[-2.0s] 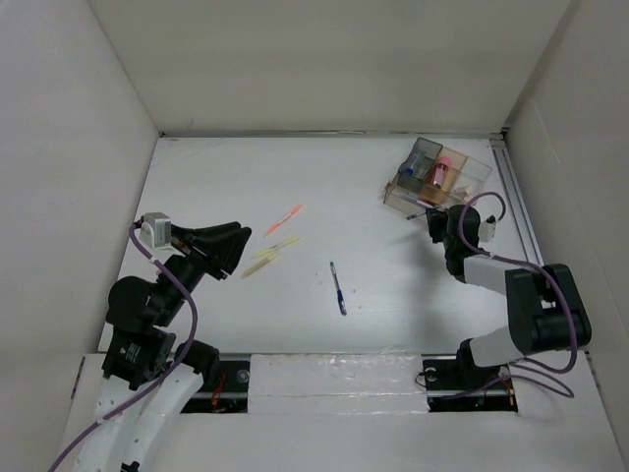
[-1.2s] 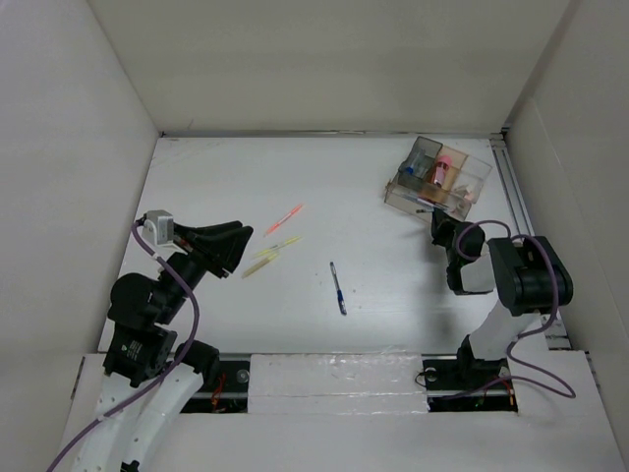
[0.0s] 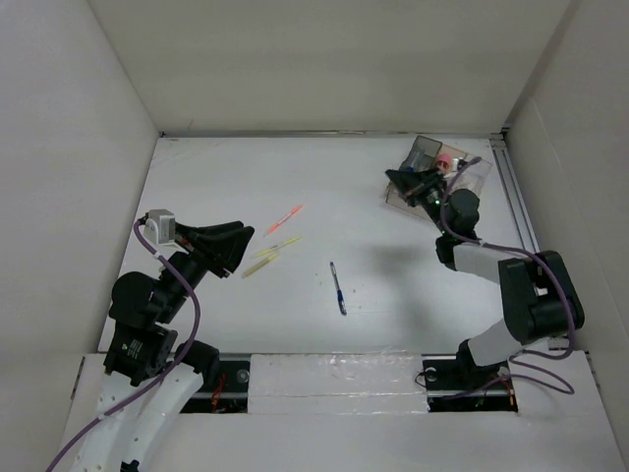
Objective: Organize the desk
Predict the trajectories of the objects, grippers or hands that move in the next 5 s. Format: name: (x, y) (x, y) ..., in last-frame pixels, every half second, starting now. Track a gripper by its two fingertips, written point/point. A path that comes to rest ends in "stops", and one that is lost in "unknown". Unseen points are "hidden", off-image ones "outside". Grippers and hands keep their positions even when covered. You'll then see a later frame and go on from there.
blue pen: (338, 288) (338, 288) (338, 288) (339, 286) (339, 280) (353, 270) (426, 198) (454, 154) hidden hidden hidden
robot's right gripper: (386, 171)/(386, 171) (316, 253)/(324, 248) (335, 284)/(342, 278) (337, 289)/(339, 287) (339, 284)/(340, 284) (353, 269)/(354, 268) (430, 194)/(431, 194) (442, 162)/(443, 162) (446, 175)/(447, 175) (461, 184)/(463, 184) (467, 196)/(468, 196)

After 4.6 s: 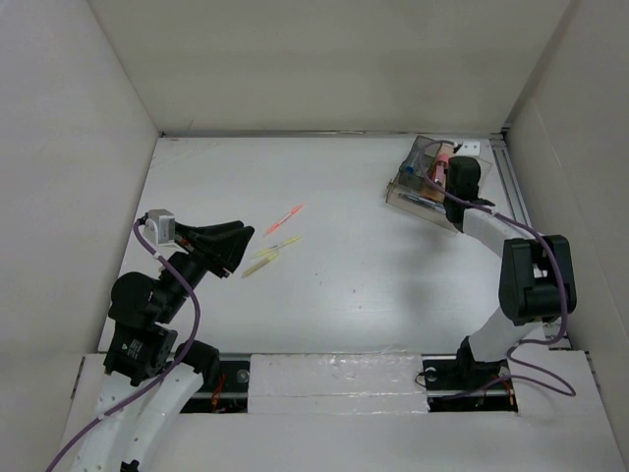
robot's left gripper: (242, 221)/(252, 225) (242, 221)/(252, 225) (242, 221)/(251, 225) (242, 221)/(251, 225) (241, 222)/(250, 226) (261, 216)/(270, 219) (356, 201)/(367, 206) (452, 237)/(462, 244) (477, 231)/(490, 242) (450, 267)/(455, 272) (448, 226)/(454, 232)
robot's right gripper: (463, 189)/(464, 189) (468, 195)/(468, 195) (471, 198)/(471, 198) (477, 194)/(477, 194) (439, 188)/(439, 188) (429, 192)/(429, 192) (543, 148)/(548, 148) (533, 175)/(533, 175) (539, 214)/(539, 214) (507, 192)/(507, 192) (521, 191)/(526, 194)

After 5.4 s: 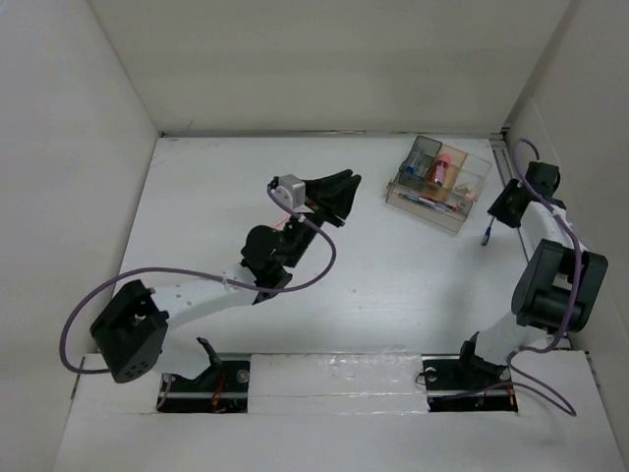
blue pen: (489, 226) (489, 226) (490, 226) (491, 226) (489, 226) (488, 227) (485, 183) (430, 178) (422, 196) (420, 200) hidden
robot's left gripper: (350, 169)/(358, 173) (315, 163)/(325, 165) (342, 172)/(350, 177) (343, 173)/(352, 177) (337, 172)/(346, 177) (338, 173)/(347, 178) (341, 175)/(350, 180) stops
robot's right gripper: (491, 211)/(498, 216) (494, 219)/(502, 225) (491, 224)/(498, 229) (487, 223)/(491, 227) (490, 226)/(492, 228) (492, 229)/(492, 229) (479, 175)/(479, 175) (425, 177)/(425, 177) (430, 194)/(430, 194) stops

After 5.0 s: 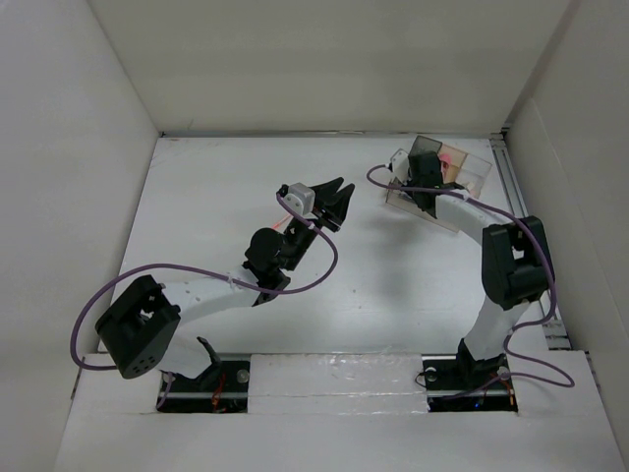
orange highlighter: (283, 220) (283, 220) (283, 220) (283, 220) (283, 220) (283, 220) (283, 220) (283, 220) (284, 220) (287, 219) (296, 218)
robot's left gripper: (342, 176)/(351, 181) (342, 176)/(351, 181) (342, 176)/(351, 181) (336, 174)/(345, 178) (309, 126)/(319, 129) (274, 148)/(280, 154) (230, 162)/(234, 174) (211, 165)/(217, 180) (206, 166)/(212, 180) stops
robot's right gripper: (432, 192)/(432, 192) (428, 196)/(429, 195) (428, 196)/(433, 192) (426, 178)/(426, 178) (365, 188)/(365, 188) (304, 209)/(309, 203) (280, 212)/(284, 201) (286, 219)/(288, 207) (284, 222)/(286, 210) (283, 223)/(284, 216) (299, 218)/(299, 217)

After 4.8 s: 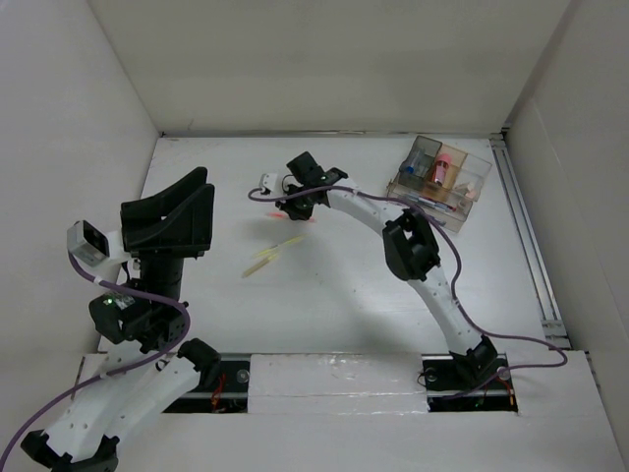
orange highlighter: (291, 217) (308, 219) hidden hidden hidden (420, 207) hidden (420, 209) (420, 209) hidden hidden
bright yellow highlighter: (277, 247) (277, 247) (277, 247) (277, 247) (277, 247) (277, 247) (277, 247) (277, 247) (277, 247) (312, 223) (349, 197)
robot's left gripper: (201, 167)/(208, 181) (204, 166)/(211, 179) (211, 170)/(218, 183) (214, 169)/(221, 183) (214, 169)/(222, 182) (223, 169)/(230, 183) (229, 169)/(235, 185) (237, 137)/(245, 159) (246, 142)/(255, 164) (228, 151)/(239, 174) (260, 157)/(272, 176)
robot's right gripper: (294, 219)/(294, 217) (309, 220)/(309, 219) (364, 189)/(365, 188) (416, 186)/(417, 185) (419, 192)/(420, 191) (423, 194)/(432, 189) (337, 184)/(337, 184) (287, 241)/(290, 233) (282, 245)/(284, 236) (290, 236)/(290, 236) (344, 206)/(344, 206)

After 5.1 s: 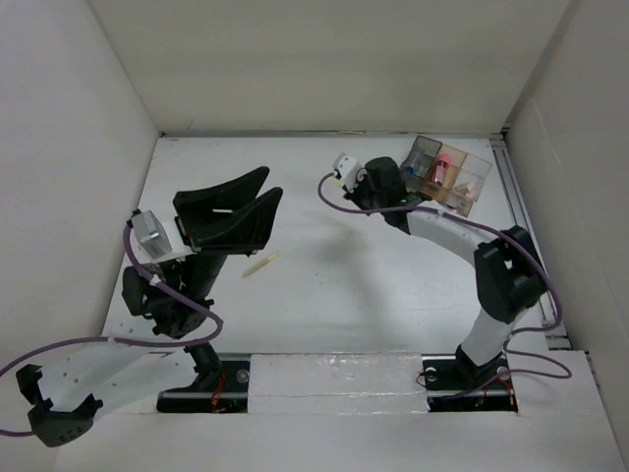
bright yellow highlighter: (354, 194) hidden (417, 198) (417, 198) hidden hidden (419, 200) (419, 200) (419, 200) hidden hidden
robot's left gripper: (263, 168)/(275, 186) (184, 197)/(195, 215) (190, 194)/(203, 210) (196, 193)/(209, 209) (195, 193)/(209, 209) (156, 204)/(166, 220) (174, 203)/(185, 219) (176, 203)/(187, 219) (176, 203)/(187, 219) (183, 200)/(195, 216) (194, 197)/(207, 212)
robot's right gripper: (354, 197)/(354, 197) (415, 183)/(415, 183) (430, 186)/(430, 186) (434, 195)/(437, 193) (432, 188)/(434, 186) (308, 219)/(310, 215) (276, 258)/(277, 250) (260, 268)/(259, 260) (266, 264)/(266, 264) (389, 187)/(389, 187) (420, 187)/(420, 187)

